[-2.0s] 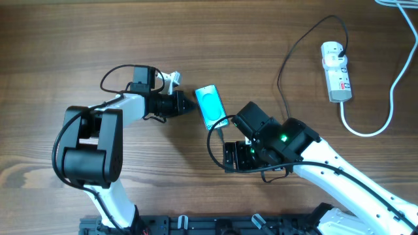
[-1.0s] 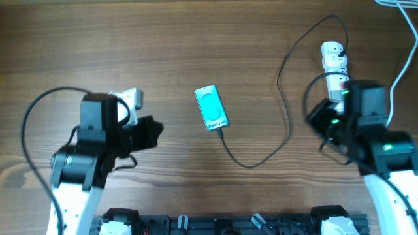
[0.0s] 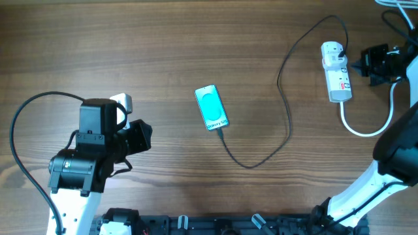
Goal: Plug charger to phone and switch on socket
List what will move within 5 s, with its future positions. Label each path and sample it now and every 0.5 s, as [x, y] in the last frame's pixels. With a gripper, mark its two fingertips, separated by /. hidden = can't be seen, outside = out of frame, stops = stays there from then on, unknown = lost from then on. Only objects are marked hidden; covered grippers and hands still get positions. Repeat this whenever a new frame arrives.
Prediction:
robot's left gripper: [141, 132]/[150, 129] [141, 132]/[151, 129] [140, 132]/[151, 129] [140, 132]/[151, 129] [140, 132]/[151, 129] [140, 132]/[151, 130] [129, 136]/[162, 127] stops
robot's right gripper: [352, 64]/[352, 65] [345, 66]/[345, 67] [345, 68]/[345, 68] [349, 68]/[350, 68] [346, 67]/[346, 67] [344, 74]/[344, 74] [417, 87]/outside [376, 124]/[409, 156] [363, 209]/[401, 219] [372, 162]/[413, 157] [307, 120]/[335, 110]

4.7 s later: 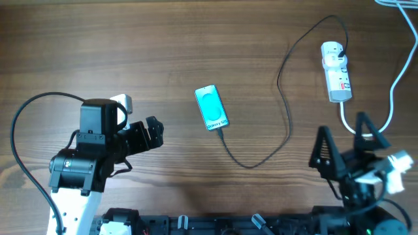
robot's left gripper: [130, 136]/[162, 127] [130, 136]/[162, 127] [130, 136]/[162, 127] [128, 136]/[160, 128] [110, 162]/[146, 160] [109, 132]/[145, 135] [114, 124]/[149, 125] [107, 125]/[142, 123] stops
robot's right gripper: [321, 125]/[356, 112] [303, 118]/[329, 114] [299, 121]/[331, 119] [299, 121]/[331, 119] [299, 121]/[332, 119] [299, 121]/[332, 119] [299, 121]/[332, 119] [299, 121]/[331, 119] [301, 121]/[337, 118] [303, 122]/[342, 117] [304, 121]/[342, 118]

